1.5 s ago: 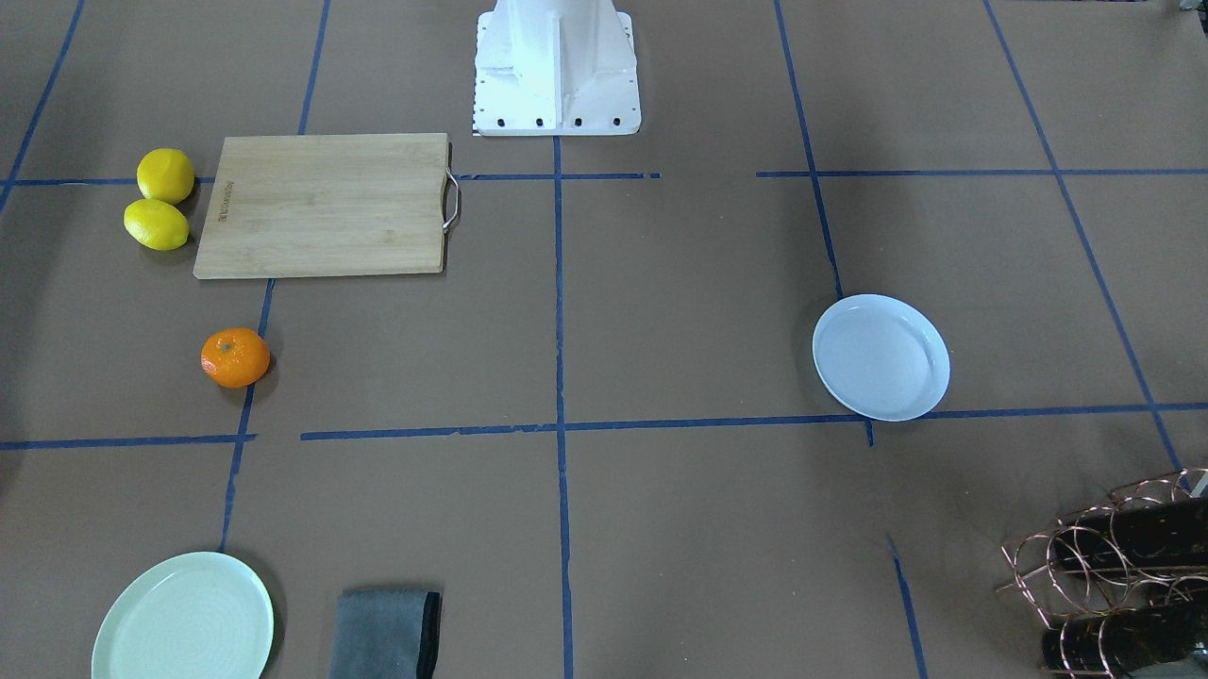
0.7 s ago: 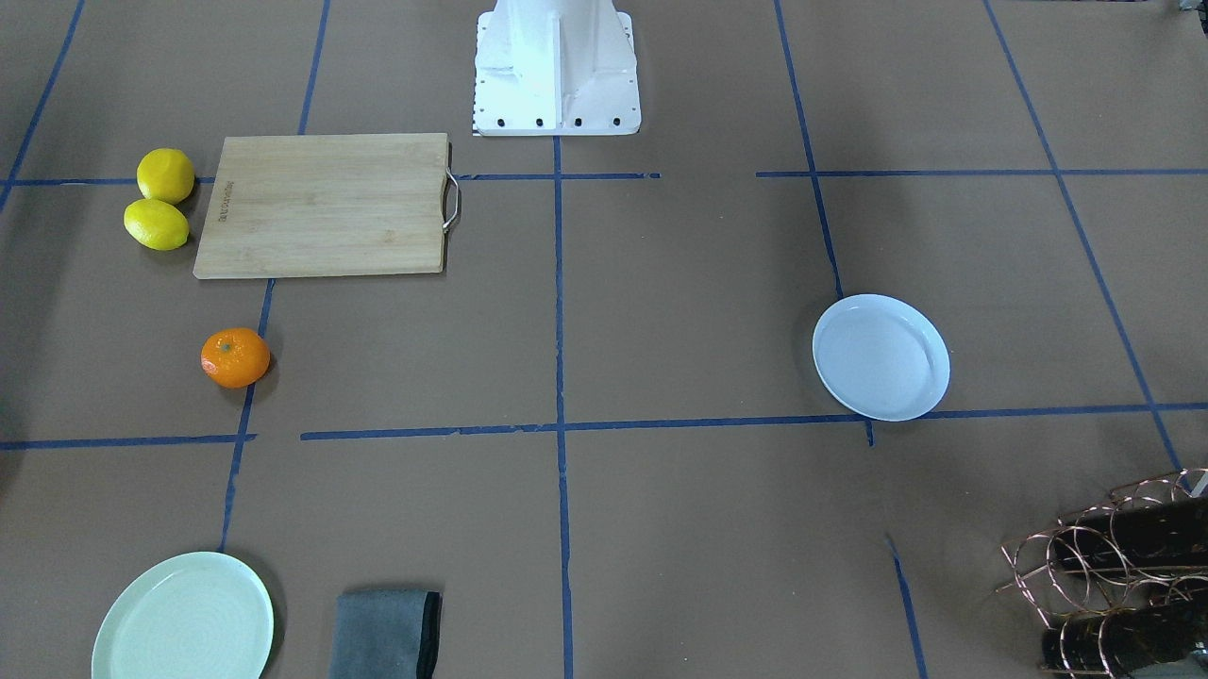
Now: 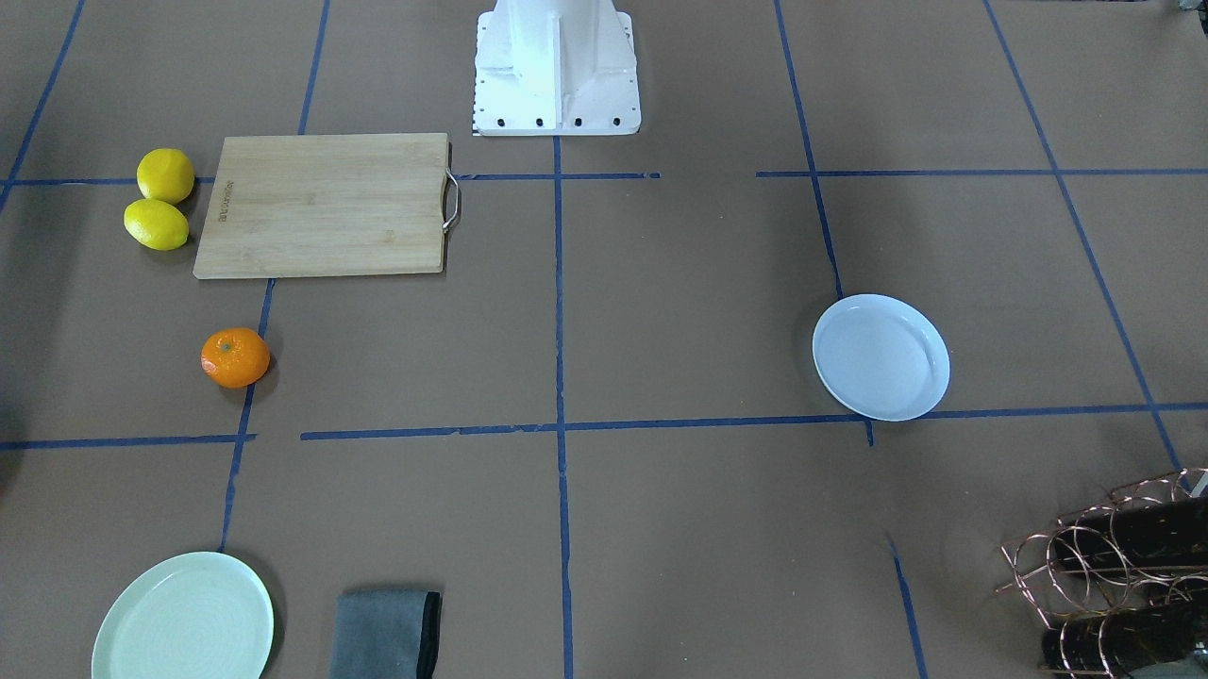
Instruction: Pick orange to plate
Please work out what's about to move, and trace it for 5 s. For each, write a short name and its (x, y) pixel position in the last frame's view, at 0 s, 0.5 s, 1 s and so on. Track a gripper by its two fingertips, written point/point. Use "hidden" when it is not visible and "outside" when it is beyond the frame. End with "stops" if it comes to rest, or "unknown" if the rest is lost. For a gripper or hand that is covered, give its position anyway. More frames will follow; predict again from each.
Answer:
pale blue plate: (881, 356) (881, 356) (881, 356) (881, 356) (881, 356) (878, 356) (817, 351) (756, 347) (699, 344) (650, 348) (601, 352)
robot's left gripper: outside outside/(1129, 233) (1068, 304)/(1022, 297) (989, 360)/(953, 361) (964, 365)/(927, 366) (954, 365)/(926, 367) (940, 367)/(934, 367) (894, 355)/(892, 354) (736, 351)/(734, 350) (653, 357)/(652, 357) (634, 365)/(633, 364)

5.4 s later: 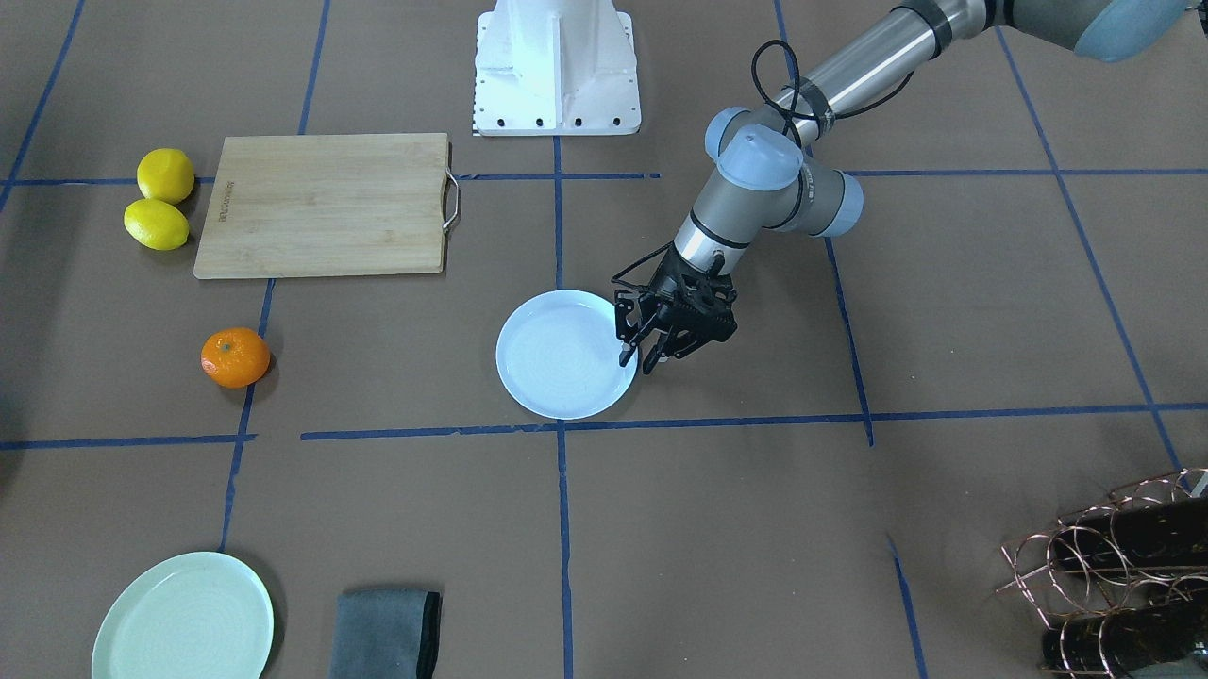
orange: (236, 356) (236, 356) (236, 356) (236, 356) (236, 356) (236, 356) (236, 356) (236, 356) (238, 356) (246, 356) (266, 356)
robot's left gripper: (644, 369)/(625, 362) (685, 370)/(627, 348) (879, 350)/(804, 324) (1186, 316)/(1101, 303) outside outside outside stops
robot's right gripper: outside outside outside outside (44, 310)/outside (179, 335)/(93, 363) (262, 349)/(184, 369) (272, 364)/(198, 382) (267, 359)/(194, 376) (274, 355)/(201, 372) (295, 355)/(235, 370)

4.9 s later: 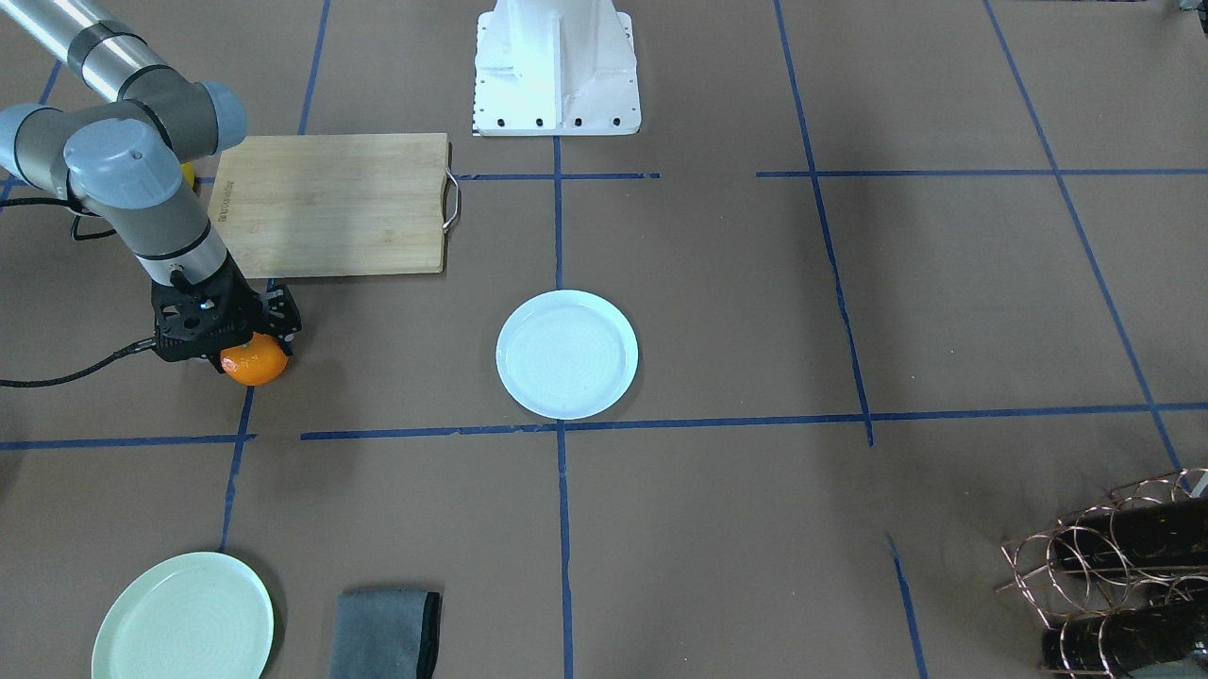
orange: (253, 356) (380, 347) (506, 338) (565, 335) stops
robot's right gripper: (287, 356)/(228, 370) (433, 336)/(373, 346) (578, 336)/(520, 336) (588, 348)/(534, 346) (585, 351)/(531, 349) (597, 345)/(530, 344) (542, 375)/(464, 381) (217, 430)/(114, 459) outside outside outside

